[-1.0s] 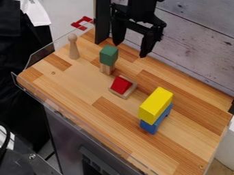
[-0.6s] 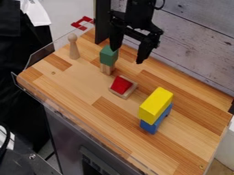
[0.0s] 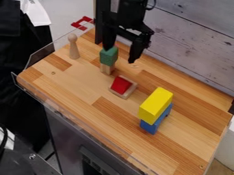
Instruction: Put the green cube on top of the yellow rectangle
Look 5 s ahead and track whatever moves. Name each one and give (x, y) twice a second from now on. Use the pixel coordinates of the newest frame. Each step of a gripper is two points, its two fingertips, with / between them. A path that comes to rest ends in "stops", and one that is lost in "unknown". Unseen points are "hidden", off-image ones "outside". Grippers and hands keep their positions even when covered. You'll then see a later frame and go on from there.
green cube: (109, 56) (109, 56) (109, 56) (108, 55) (113, 57) (128, 63) (143, 70) (150, 80) (158, 90) (158, 99) (158, 101)
black robot gripper: (107, 50)/(131, 62) (101, 46)/(125, 57) (93, 52)/(117, 60) (94, 58)/(114, 63) (101, 61)/(118, 66) (114, 67)/(132, 75) (126, 73)/(146, 84) (134, 82)/(154, 94) (141, 91)/(162, 104) (140, 98)/(163, 113) (145, 82)/(174, 99)

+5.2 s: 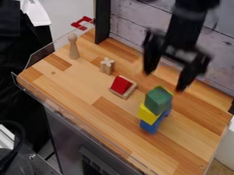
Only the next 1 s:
black robot gripper: (147, 74)/(179, 91) (135, 47)/(165, 60) (111, 45)/(138, 57)

